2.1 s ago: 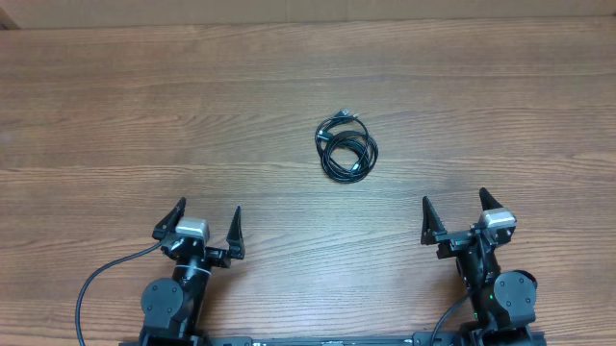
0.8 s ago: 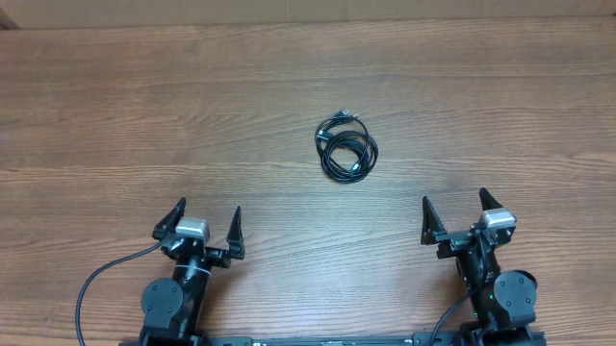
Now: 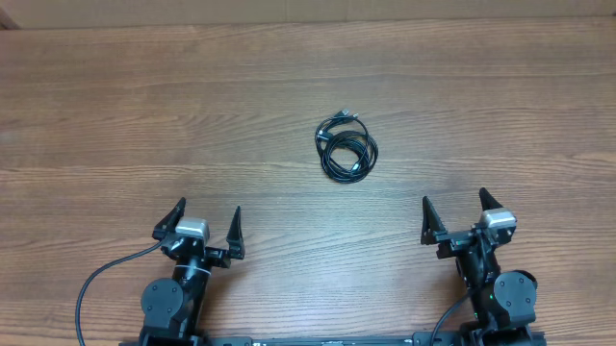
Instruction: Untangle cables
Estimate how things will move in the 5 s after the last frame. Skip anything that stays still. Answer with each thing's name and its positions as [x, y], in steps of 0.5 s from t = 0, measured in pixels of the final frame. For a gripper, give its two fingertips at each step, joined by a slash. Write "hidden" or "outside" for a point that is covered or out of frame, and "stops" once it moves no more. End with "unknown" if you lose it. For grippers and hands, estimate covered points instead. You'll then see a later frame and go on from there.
tangled black cables: [346, 150] [346, 150] [346, 150] [346, 150] [346, 150] [346, 150] [346, 150] [346, 150] [347, 159] [354, 162] [363, 156]
robot's left gripper: [187, 201]/[237, 208] [185, 208]/[235, 215] [182, 200]/[233, 206] [185, 197]/[237, 200] [211, 141]/[261, 146] [261, 111]/[310, 121] [299, 122]/[343, 131] [316, 144]/[348, 151] [328, 159]/[328, 159] [330, 145]/[330, 145] [346, 145]/[346, 145]
robot's right gripper: [428, 199]/[478, 191] [430, 202]/[479, 198] [431, 194]/[480, 192] [422, 171]/[473, 171] [408, 157]/[455, 155] [416, 160]/[464, 162] [445, 167]/[495, 184] [453, 168]/[501, 191] [451, 167]/[498, 190] [400, 166]/[442, 177] [388, 156]/[407, 161]

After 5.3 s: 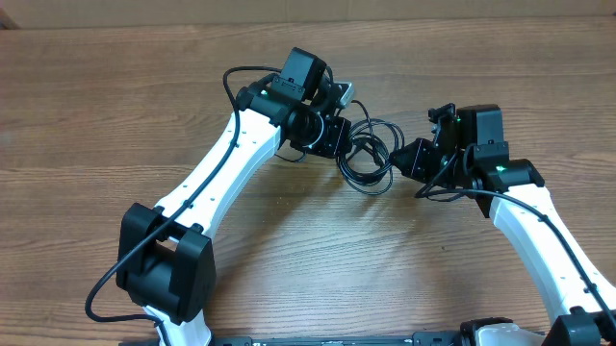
tangled black cables: [369, 153] [325, 166] [357, 163] [358, 171] [359, 178] [378, 180] [385, 186] [385, 186] [385, 186] [382, 182] [380, 173]
robot's left gripper: [348, 148]/[348, 148] [296, 158]/[297, 158] [336, 155]/[336, 155] [344, 153]/[344, 153] [295, 160]/[295, 160] [292, 147]/[305, 148] [325, 162]/[349, 164] [339, 187]/[356, 185] [349, 190]/[353, 189] [348, 163]/[348, 163] [361, 146]/[361, 146]
robot's right gripper: [393, 158]/[393, 159] [438, 171]/[438, 171] [378, 153]/[404, 163] [395, 165]/[395, 165] [417, 173]/[417, 173] [416, 164]/[416, 165] [433, 180]/[452, 192] [434, 176]/[464, 190] [435, 161]/[466, 176] [403, 163]/[439, 176] [385, 166]/[415, 172]

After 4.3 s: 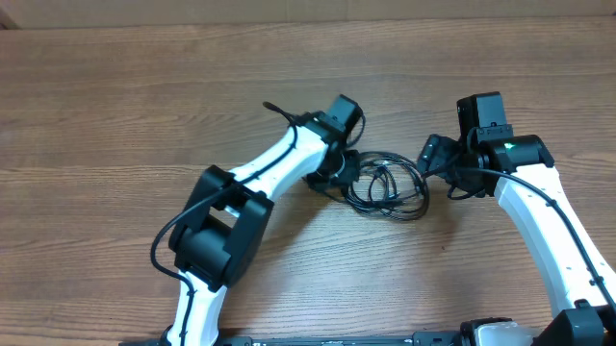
tangled black cables: [383, 185] [380, 176] [378, 168] [373, 163] [361, 165] [365, 166] [378, 164] [356, 171] [314, 162] [290, 156] [302, 159]
robot's left gripper: [344, 181]/[344, 181] [357, 146]/[357, 146] [361, 145]/[361, 145] [351, 145]/[351, 145] [332, 147]/[333, 147] [343, 145]/[343, 145] [359, 149]/[359, 149] [335, 159]/[335, 159] [276, 148]/[276, 148] [258, 148]/[258, 148] [289, 152]/[290, 152]
robot's right gripper: [419, 160]/[456, 176] [387, 165]/[418, 172] [383, 182]/[406, 186] [385, 198]/[391, 199] [395, 197]/[395, 197] [357, 185]/[375, 189] [378, 184]/[380, 185] [395, 188]/[395, 188] [449, 181]/[449, 181] [460, 166]/[460, 166] [434, 141]/[456, 152]

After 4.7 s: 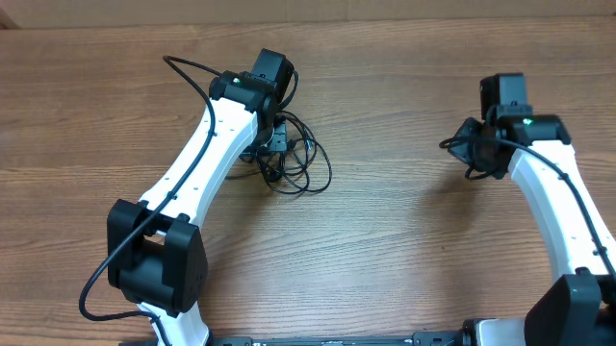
tangled black cables: [290, 157] [308, 161] [326, 164] [344, 168] stops
robot's left gripper: [259, 149]/[259, 149] [313, 144]/[313, 144] [318, 145]/[318, 145] [318, 157]/[318, 157] [323, 161]/[323, 161] [323, 161]/[324, 161] [323, 161]/[323, 161] [323, 161]/[323, 161] [314, 167]/[314, 167] [288, 170]/[288, 170] [319, 158]/[319, 158]
robot's right gripper: [467, 153]/[467, 153] [404, 146]/[433, 157] [357, 162]/[383, 164] [346, 184]/[367, 183] [335, 185]/[356, 182] [339, 194]/[359, 190] [342, 196]/[365, 188] [341, 209]/[351, 204] [360, 188]/[360, 188] [437, 149]/[437, 149] [388, 154]/[418, 158]

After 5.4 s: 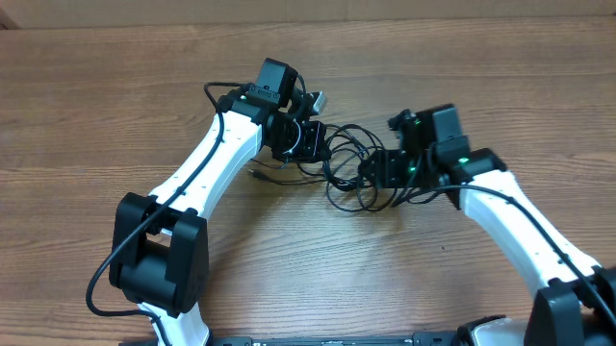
tangled black cables: [352, 169] [357, 172] [342, 177] stops
robot's left gripper: [331, 155]/[331, 155] [339, 157]/[339, 157] [296, 155]/[300, 154] [318, 183]/[338, 183] [313, 188]/[330, 186] [314, 191]/[330, 187] [318, 193]/[334, 189] [320, 195]/[333, 191] [320, 195]/[320, 195] [284, 162]/[284, 161] [236, 140]/[240, 138]
robot's right gripper: [360, 171]/[381, 170] [361, 175]/[372, 175] [366, 184]/[367, 184] [360, 187]/[361, 187] [360, 187]/[361, 187] [361, 182]/[371, 183] [360, 181]/[371, 182] [368, 182]/[373, 182] [375, 184]/[376, 184] [380, 186]/[381, 186] [384, 186]/[385, 186]

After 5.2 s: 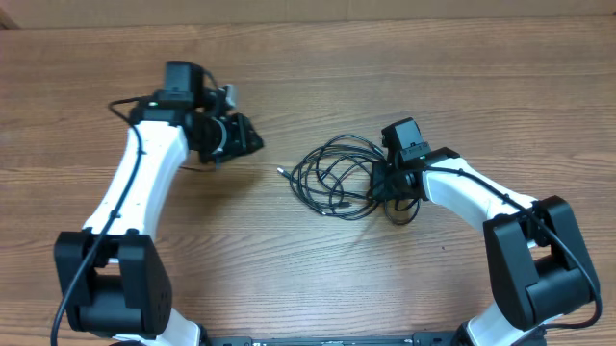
tangled black cables: [342, 180] [325, 178] [330, 178] [331, 178] [331, 178] [331, 178] [331, 177] [329, 176] [328, 163] [328, 150] [327, 148]
robot's left gripper: [247, 150]/[263, 144] [263, 163]/[282, 159] [261, 170]/[283, 165] [278, 191]/[298, 184] [279, 170]/[295, 164] [275, 159]/[297, 160] [281, 157]/[295, 162] [287, 167]/[287, 167] [317, 112]/[318, 112] [323, 103]/[324, 103] [322, 108]/[322, 108]
robot's right gripper: [379, 187]/[380, 187] [350, 160]/[357, 160] [378, 151]/[422, 157] [396, 152]/[440, 162] [396, 154]/[440, 164] [396, 155]/[440, 166] [396, 156]/[440, 166] [396, 157]/[440, 167] [380, 156]/[421, 163] [363, 135]/[386, 136] [355, 117]/[377, 119]

